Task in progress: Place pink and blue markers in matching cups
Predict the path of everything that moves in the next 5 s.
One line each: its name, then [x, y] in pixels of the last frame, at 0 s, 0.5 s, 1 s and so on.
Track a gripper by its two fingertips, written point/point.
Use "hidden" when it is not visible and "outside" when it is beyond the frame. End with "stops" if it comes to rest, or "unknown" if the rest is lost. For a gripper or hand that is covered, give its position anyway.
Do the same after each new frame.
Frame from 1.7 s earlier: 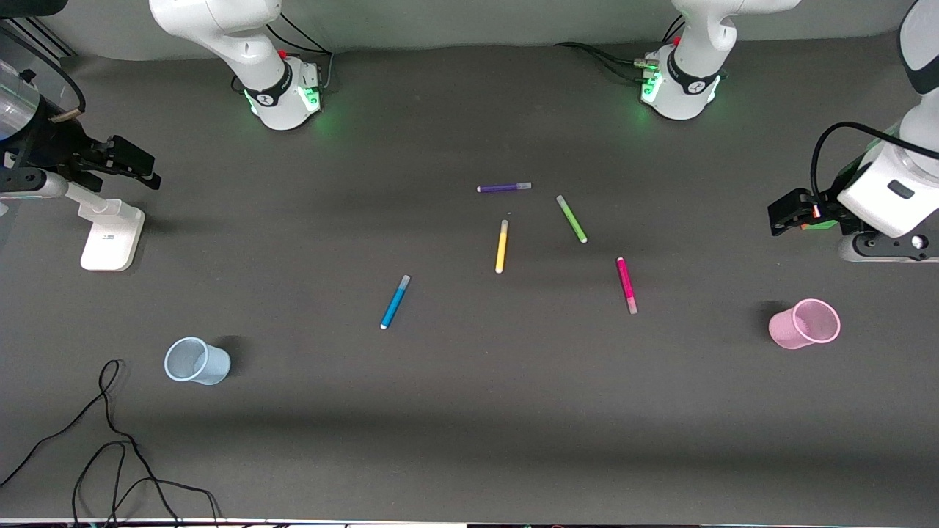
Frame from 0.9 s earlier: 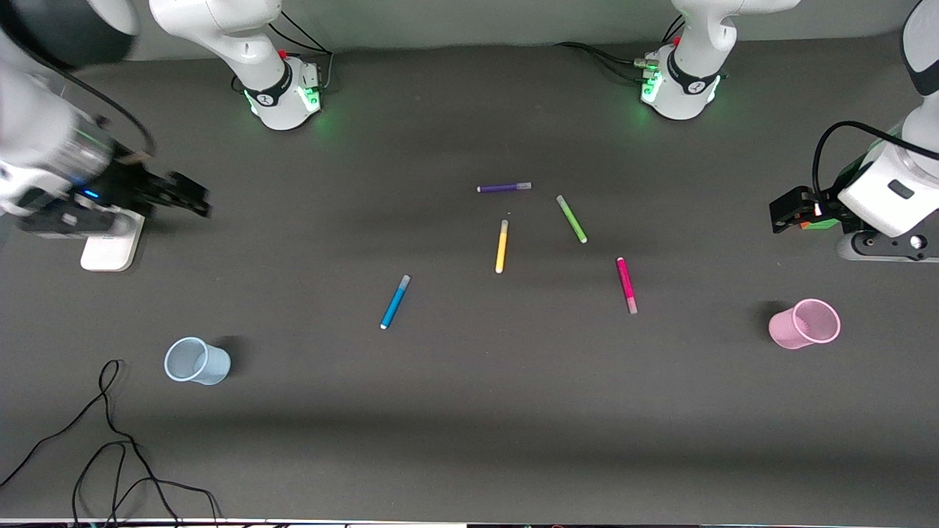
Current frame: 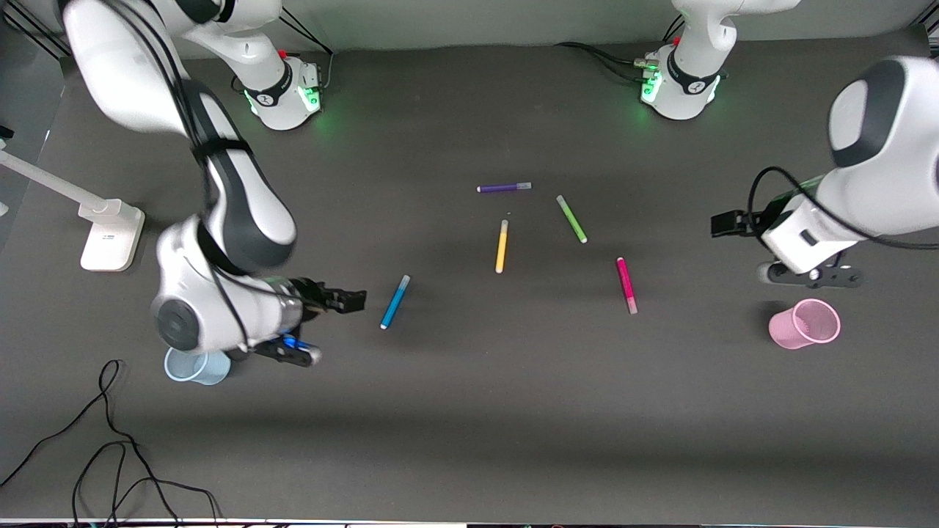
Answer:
blue marker: [395, 302] [395, 302] [395, 302] [394, 303] [391, 304] [300, 326] [214, 347] [173, 361] hidden hidden hidden
pink marker: [627, 285] [627, 285] [627, 285] [627, 285] [626, 285] [626, 285] [625, 285] [638, 287] [707, 294] [797, 310] [830, 326]
robot's left gripper: [715, 232]/[767, 235] [677, 254]/[722, 255] [641, 270]/[683, 269] [623, 285]/[661, 284] [600, 286]/[637, 284] [605, 288]/[635, 286] [614, 289]/[626, 288] [622, 293]/[629, 292] [701, 296]/[710, 297] [806, 308]/[815, 312] [821, 327]/[829, 332]
robot's right gripper: [325, 287]/[363, 295] [355, 308]/[389, 318] [368, 312]/[396, 320] [378, 318]/[392, 323] [381, 322]/[388, 324] [306, 349]/[314, 351] [196, 373]/[206, 372] [156, 386]/[165, 385] [166, 387]/[176, 385] [175, 379]/[184, 377] [155, 377]/[188, 371]

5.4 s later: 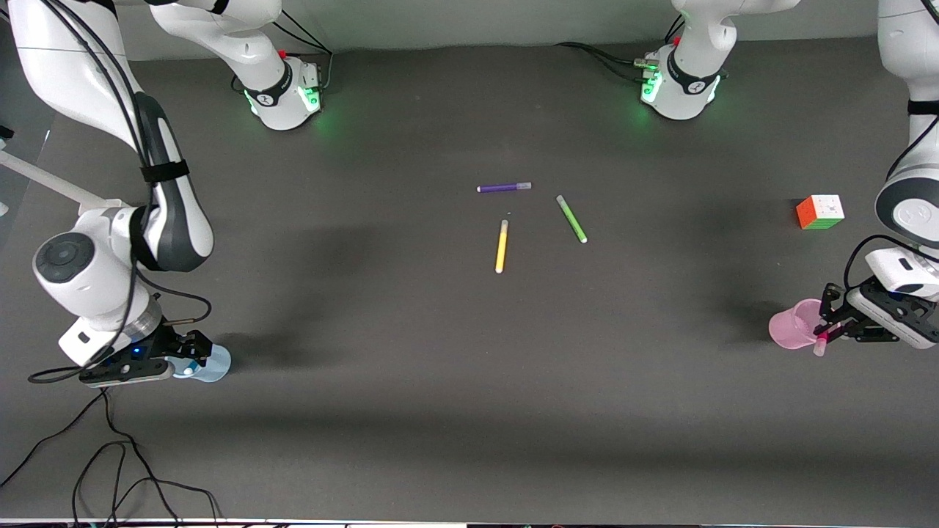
pink marker: [825, 331] [813, 333] [808, 328] [801, 320] stops
robot's left gripper: [817, 333]/[825, 339] [805, 336]/[812, 343] [798, 330]/[809, 340] [794, 324]/[820, 348] [810, 332]/[837, 358] [808, 302]/[851, 333] [785, 267]/[836, 290] [719, 219]/[780, 228] [714, 214]/[777, 220] [744, 225]/[808, 228] [758, 224]/[824, 229]
robot's right gripper: [153, 368]/[201, 363] [148, 339]/[197, 334] [133, 292]/[184, 286] [130, 254]/[180, 246] [98, 226]/[151, 218] [83, 212]/[139, 203] [85, 207]/[142, 198] [83, 205]/[140, 201] [86, 209]/[143, 204] [96, 225]/[152, 221] [93, 229]/[149, 226]

